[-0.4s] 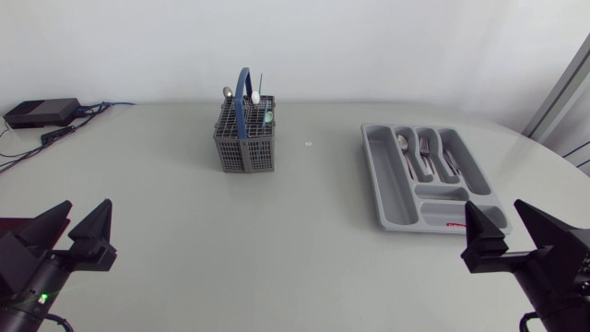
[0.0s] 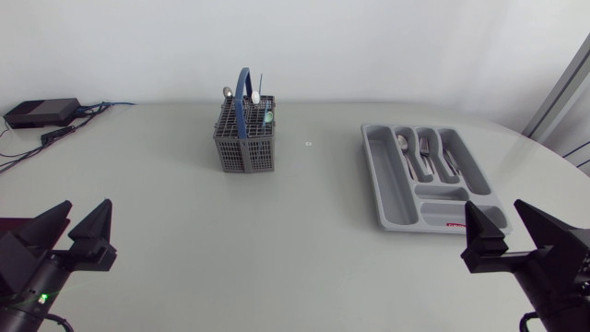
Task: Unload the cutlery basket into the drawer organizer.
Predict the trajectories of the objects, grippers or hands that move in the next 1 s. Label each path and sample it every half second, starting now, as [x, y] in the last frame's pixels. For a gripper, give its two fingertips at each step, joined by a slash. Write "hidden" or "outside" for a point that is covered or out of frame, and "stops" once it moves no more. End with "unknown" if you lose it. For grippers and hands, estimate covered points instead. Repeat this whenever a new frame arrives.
robot's left gripper: [77, 207]/[125, 206] [75, 206]/[124, 205] [71, 180]/[120, 178]
robot's right gripper: [463, 204]/[516, 204] [464, 201]/[516, 201] [434, 162]/[486, 157]

